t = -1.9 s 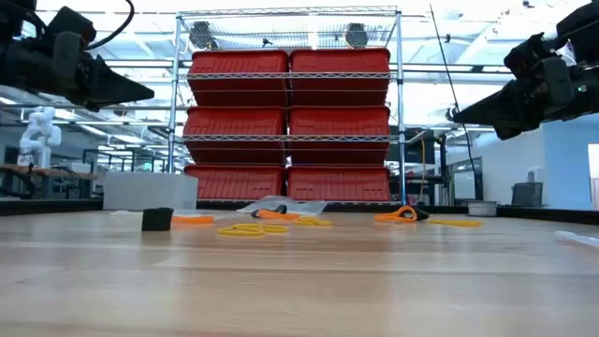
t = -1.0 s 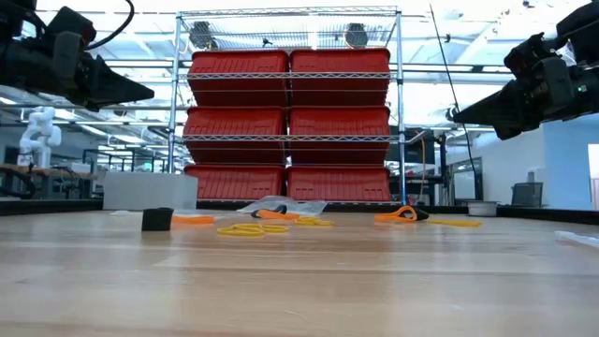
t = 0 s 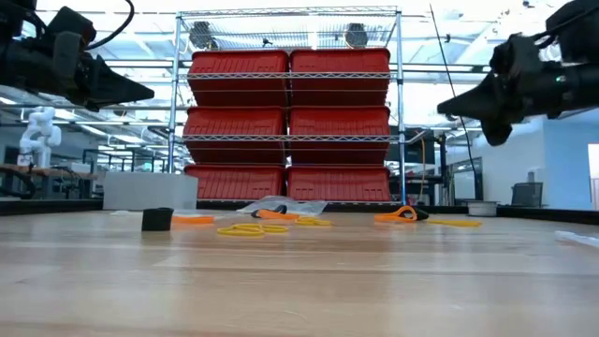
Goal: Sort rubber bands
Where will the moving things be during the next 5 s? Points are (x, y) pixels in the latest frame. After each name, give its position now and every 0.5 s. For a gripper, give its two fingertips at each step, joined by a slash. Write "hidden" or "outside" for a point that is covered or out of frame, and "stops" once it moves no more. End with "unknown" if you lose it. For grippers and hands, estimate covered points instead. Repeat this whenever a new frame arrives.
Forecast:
clear zip bag: (282, 206) (282, 206) (282, 206) (282, 206) (284, 206) (292, 191) (281, 132) (268, 109) (272, 114) (275, 118) (277, 119)
robot's left gripper: (154, 97)/(154, 97) (154, 97)/(154, 97) (154, 97)/(154, 97) (154, 97)/(154, 97) (154, 97)/(154, 97) (155, 87)/(155, 87) (156, 58)/(156, 57) (192, 64)/(187, 54) (236, 52)/(235, 43) (235, 60)/(233, 54) (232, 62)/(232, 62)
robot's right gripper: (436, 109)/(436, 110) (377, 125)/(378, 126) (315, 169)/(322, 167) (297, 210)/(304, 204) (296, 214)/(298, 213) (314, 186)/(314, 186) (311, 95)/(311, 95) (309, 67)/(309, 67) (313, 71)/(313, 71) (316, 75)/(316, 75) (318, 77)/(318, 77)

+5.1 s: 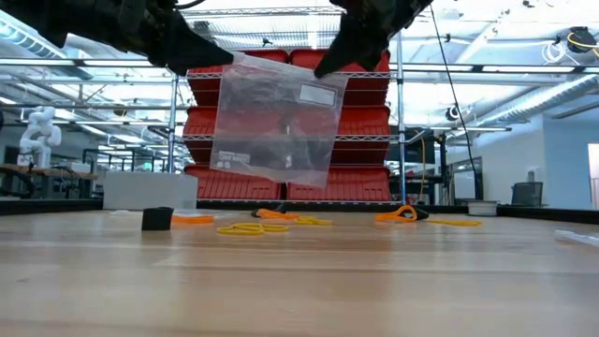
clear zip bag: (278, 119) (287, 128) (291, 131) (292, 130) (291, 133) (288, 138) (282, 141) stops
robot's left gripper: (232, 62)/(232, 62) (240, 78)/(240, 78) (245, 76)/(245, 76) (247, 71)/(247, 71) (246, 74)/(246, 74) (246, 77)/(246, 77) (246, 78)/(246, 78) (246, 75)/(246, 75) (247, 73)/(247, 73) (247, 78)/(247, 78) (247, 79)/(247, 79)
robot's right gripper: (315, 74)/(316, 75) (276, 36)/(277, 46) (258, 58)/(259, 66) (250, 68)/(251, 75) (248, 72)/(248, 73) (282, 85)/(282, 86) (331, 114)/(331, 115) (350, 95)/(351, 99) (302, 71)/(302, 73) (293, 82)/(293, 82) (289, 86)/(289, 86)

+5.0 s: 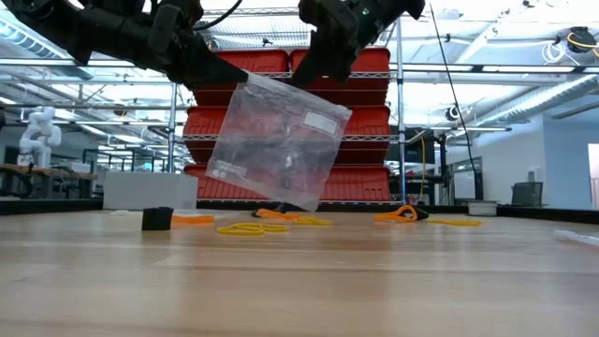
clear zip bag: (279, 140) (280, 141) (278, 141) (275, 145) (265, 143) (256, 139) (267, 139) (276, 143) (282, 146) stops
orange rubber band: (396, 214) (396, 214) (396, 214) (396, 214) (396, 214) (396, 214) (396, 214) (396, 214) (396, 214) (397, 212) (376, 188)
robot's right gripper: (289, 86)/(289, 86) (287, 85)/(287, 85) (283, 92)/(283, 92) (267, 108)/(267, 108) (264, 121)/(265, 121) (256, 106)/(261, 117) (280, 80)/(284, 92) (335, 82)/(335, 92) (382, 191)/(382, 191) (392, 226)/(394, 223) (375, 197)/(375, 197)

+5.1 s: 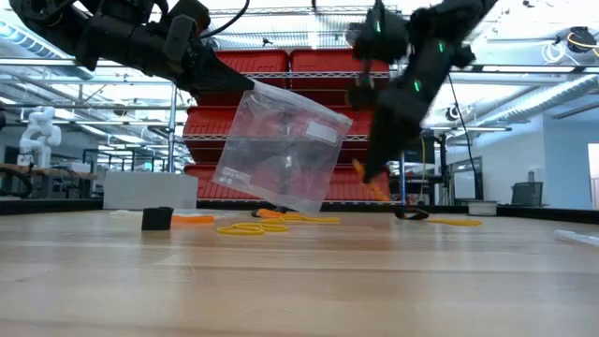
orange rubber band: (371, 182) (314, 93) (297, 90) (299, 115) (294, 107) (293, 107) (295, 112) (296, 114) (296, 115) (290, 92) (289, 95)
robot's right gripper: (363, 179)/(363, 179) (296, 66)/(296, 66) (289, 93)/(289, 93) (290, 126)/(290, 126) (283, 108)/(285, 111) (282, 85)/(283, 85) (306, 102)/(309, 106) (299, 104)/(305, 119) (293, 108)/(296, 114) (290, 83)/(291, 84) (289, 89)/(289, 90)

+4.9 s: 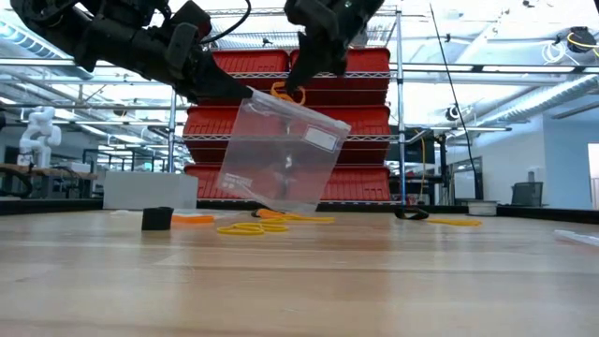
clear zip bag: (283, 151) (282, 151) (280, 152) (287, 146) (276, 142) (262, 138) (254, 132) (251, 135) (251, 136) (260, 124) (263, 119)
orange rubber band: (288, 94) (293, 100) (290, 106) (295, 103) (291, 144) (281, 169) (271, 164) (266, 166) (270, 170) (285, 158) (288, 153)
orange rubber band: (277, 214) (277, 214) (277, 214) (277, 214) (277, 214) (277, 214) (277, 214) (278, 214) (276, 131) (268, 77) (268, 63)
robot's left gripper: (252, 96)/(252, 96) (252, 96)/(252, 96) (251, 96)/(251, 96) (253, 90)/(253, 90) (252, 90)/(252, 90) (228, 79)/(228, 79) (221, 79)/(221, 79) (221, 83)/(221, 83) (222, 84)/(222, 84) (227, 80)/(227, 80) (228, 65)/(228, 65)
robot's right gripper: (287, 88)/(288, 88) (294, 104)/(294, 104) (291, 119)/(291, 119) (292, 106)/(296, 110) (308, 74)/(310, 78) (317, 142)/(318, 142) (269, 187)/(273, 187) (267, 217)/(269, 215) (266, 141)/(266, 141) (255, 32)/(255, 32) (260, 66)/(260, 66)

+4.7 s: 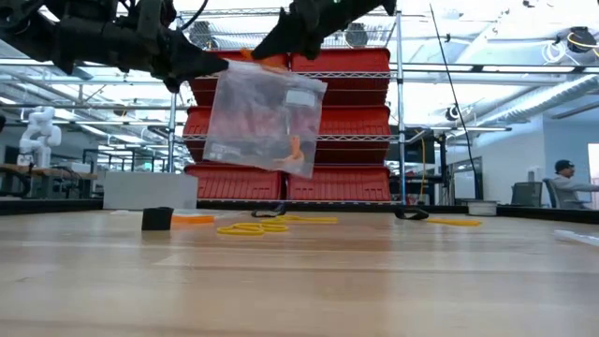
clear zip bag: (264, 118) (262, 120) (260, 121) (258, 123) (265, 129) (270, 136) (249, 123) (242, 126) stops
orange rubber band: (291, 152) (285, 154) (280, 157) (274, 159) (288, 167) (293, 171) (269, 160) stops
orange rubber band: (265, 60) (270, 65) (276, 70) (282, 75) (279, 85) (266, 169) (245, 159) (239, 160) (239, 161) (241, 162) (236, 158)
orange rubber band: (192, 219) (192, 219) (192, 219) (192, 219) (192, 219) (192, 219) (192, 219) (192, 219) (211, 155) (234, 76) (252, 63)
robot's left gripper: (228, 67)/(228, 67) (228, 65)/(228, 65) (228, 66)/(228, 66) (228, 65)/(228, 65) (235, 73)/(235, 73) (241, 83)/(241, 83) (215, 76)/(215, 76) (212, 79)/(212, 79) (212, 79)/(212, 79) (212, 77)/(212, 77) (214, 68)/(214, 68)
robot's right gripper: (254, 54)/(254, 54) (265, 74)/(265, 74) (267, 74)/(267, 74) (267, 73)/(267, 73) (262, 78)/(263, 83) (274, 52)/(274, 64) (221, 147)/(221, 153) (197, 211)/(201, 209) (218, 216)/(218, 216) (251, 78)/(251, 78) (262, 70)/(262, 70)

